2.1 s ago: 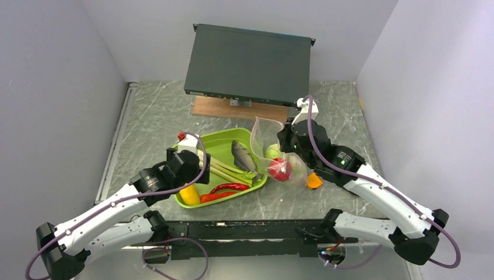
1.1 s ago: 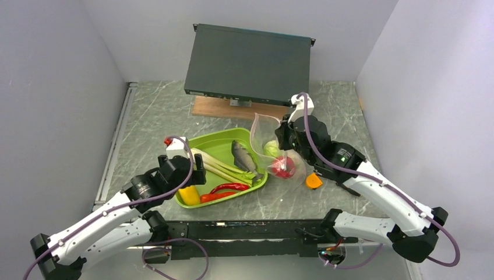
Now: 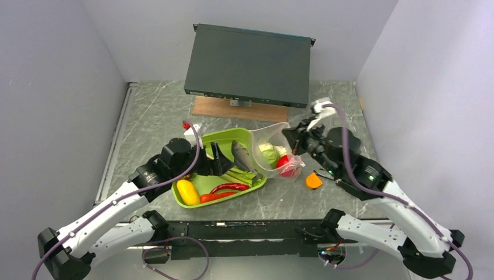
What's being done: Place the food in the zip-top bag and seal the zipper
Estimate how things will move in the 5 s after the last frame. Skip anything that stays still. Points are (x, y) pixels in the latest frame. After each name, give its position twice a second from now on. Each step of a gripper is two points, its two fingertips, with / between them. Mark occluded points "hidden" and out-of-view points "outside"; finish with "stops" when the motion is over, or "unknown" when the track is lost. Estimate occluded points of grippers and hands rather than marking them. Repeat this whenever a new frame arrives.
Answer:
clear zip-top bag: (276, 151) (277, 155) (283, 157) (279, 162) stops
dark red round fruit: hidden hidden (184, 172) hidden hidden hidden hidden hidden hidden (213, 153) (247, 145)
pale green cabbage: (267, 154) (272, 153) (282, 155) (276, 158) stops
bright red tomato: (287, 166) (283, 177) (287, 182) (282, 184) stops
robot's left gripper: (215, 162)/(233, 164) (265, 155)/(275, 159) (271, 145)/(277, 146) (217, 160)/(235, 166) (179, 164)/(204, 165) (177, 168)/(201, 170) (176, 169)/(198, 170) (178, 169)/(194, 170) (185, 169)/(197, 169) (205, 155)/(216, 157) (238, 147)/(245, 151)
robot's right gripper: (282, 130)/(282, 129) (283, 137)/(284, 137) (289, 138)/(289, 138) (275, 142)/(275, 142) (273, 141)/(273, 141) (275, 140)/(275, 140) stops

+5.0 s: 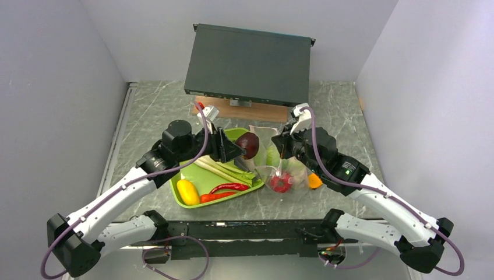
clear zip-top bag: (278, 159) (276, 158) (275, 157) (274, 158) (272, 159) (271, 162) (259, 173) (252, 178) (255, 176) (269, 159) (286, 152)
dark red round fruit: (247, 145) (257, 147) (264, 149) (266, 155) (272, 174) (275, 173) hidden (259, 186) hidden (272, 176) (287, 170)
pale green cabbage: (275, 156) (273, 156) (272, 156) (271, 155) (267, 153) (265, 156) (255, 159) hidden hidden (266, 155) (275, 153)
bright red tomato: (281, 182) (279, 179) (277, 178) (274, 181) (275, 180) (277, 180) (276, 187) (272, 190) (271, 192) (279, 182) (287, 176)
robot's left gripper: (238, 147)/(245, 151) (250, 148)/(257, 151) (255, 149)/(263, 152) (253, 149)/(263, 152) (240, 146)/(254, 153) (239, 158)/(252, 162) (232, 173)/(232, 173) (225, 171)/(225, 171) (221, 173)/(221, 173) (263, 150)/(263, 150) (284, 141)/(284, 141)
robot's right gripper: (273, 137)/(273, 137) (271, 138)/(272, 137) (267, 137)/(267, 137) (266, 136)/(266, 136) (269, 134)/(270, 134) (271, 137)/(271, 137) (241, 180)/(241, 180) (223, 178)/(223, 178) (228, 175)/(228, 175) (276, 139)/(276, 138) (305, 131)/(306, 131)

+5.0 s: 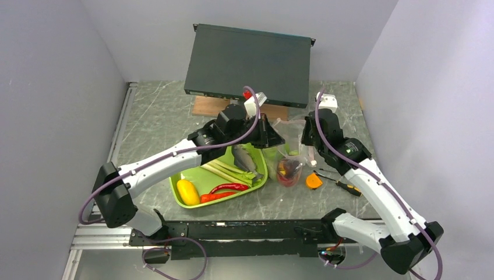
dark red round fruit: (288, 169) (285, 170) (283, 170) (282, 170) (282, 170) (282, 170) (281, 171) stops
orange carrot: (216, 196) (216, 196) (216, 196) (216, 194) (217, 190) (217, 187) (218, 185) (218, 185) (218, 186) (213, 183) (207, 167)
red chili pepper: (229, 187) (229, 187) (229, 187) (230, 181) (230, 172) (231, 163) stops
robot's left gripper: (284, 141)/(284, 141) (269, 141)/(282, 144) (201, 171)/(222, 175) (213, 187)/(232, 191) (209, 182)/(220, 184) (216, 168)/(230, 170) (222, 171)/(237, 174) (203, 186)/(223, 178) (204, 188)/(217, 172) (204, 181)/(206, 178) (194, 162)/(199, 159)
robot's right gripper: (306, 131)/(306, 131) (306, 131)/(306, 131) (298, 133)/(298, 133) (294, 130)/(295, 130) (294, 130)/(295, 130) (294, 130)/(294, 130) (293, 131)/(293, 131) stops

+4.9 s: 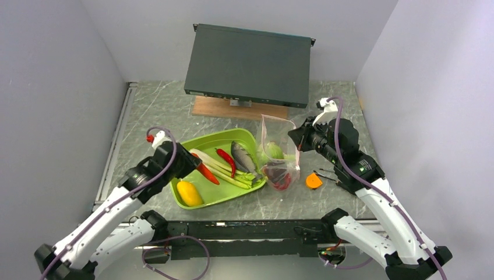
orange carrot: (205, 170) (220, 154) (237, 149) (254, 145) (262, 142) (260, 147) (269, 152) (267, 152) (269, 152) (275, 157) (273, 160)
bright red tomato: (280, 179) (290, 176) (287, 177) (284, 179) (283, 179) (281, 180) (283, 182) (283, 179) stops
robot's left gripper: (194, 164)/(199, 160) (214, 144)/(217, 145) (242, 151)/(244, 154) (250, 138)/(253, 142) (258, 132)/(263, 134) (254, 140)/(259, 143) (265, 148)/(275, 149) (255, 157)/(270, 157) (259, 152)/(266, 154) (268, 148)/(278, 152) (235, 163)/(249, 170)
robot's right gripper: (290, 132)/(290, 132) (286, 131)/(286, 131) (275, 138)/(275, 138) (274, 137)/(274, 137) (273, 135)/(273, 135) (276, 130)/(276, 130) (275, 132)/(275, 132) (278, 132)/(279, 132) stops

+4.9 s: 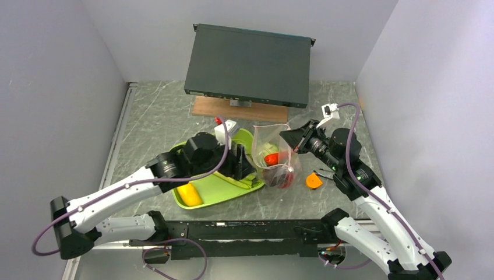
yellow mango: (189, 193) (189, 193) (189, 193) (191, 193) (194, 190) (201, 181) (234, 160) (266, 146) (272, 145) (268, 149) (275, 148)
robot's left gripper: (240, 161)/(254, 168) (186, 184)/(210, 185) (179, 193)/(200, 182) (180, 195)/(198, 182) (184, 192)/(194, 186) (193, 178)/(205, 173) (228, 155)/(236, 157) (264, 141)/(269, 144) (269, 137)/(277, 141) (254, 143)/(269, 149) (245, 147)/(250, 148)

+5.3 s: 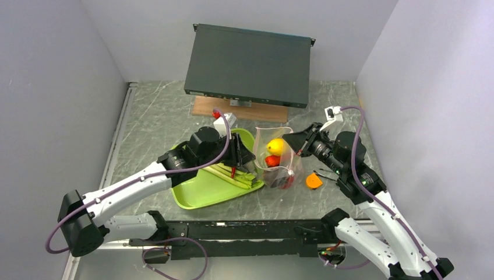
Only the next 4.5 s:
clear zip-top bag: (278, 158) (281, 154) (288, 157) (292, 163) (290, 161) (288, 161) (286, 159) (284, 157) (281, 153) (280, 152)
orange carrot: (273, 162) (277, 159) (290, 163) (296, 168) (289, 166) hidden hidden (281, 159) (278, 155) (275, 157)
yellow mango: (279, 147) (286, 146) (295, 153) (303, 163) (304, 164) hidden hidden (293, 152) (288, 151) (285, 153)
pale green cabbage: (268, 153) (271, 151) (277, 155) (279, 161) (276, 160) hidden hidden (272, 158) (270, 154) (269, 153)
bright red tomato: (283, 179) (281, 180) (286, 185) (288, 190) (282, 190) (281, 189) (281, 188) (280, 187) (279, 184) (281, 183)
robot's left gripper: (249, 155)/(255, 156) (261, 160)/(263, 160) (283, 139)/(283, 139) (289, 150)/(289, 150) (290, 150)/(290, 150) (293, 148)/(293, 148) (289, 147)/(292, 146) (260, 139)/(272, 143) (261, 153)/(274, 172) (276, 156)/(290, 177)
robot's right gripper: (284, 135)/(284, 135) (285, 135)/(285, 135) (296, 134)/(296, 134) (282, 152)/(292, 148) (286, 160)/(303, 154) (276, 169)/(297, 157) (289, 156)/(291, 155) (290, 149)/(290, 148) (283, 142)/(284, 142) (288, 137)/(288, 137)

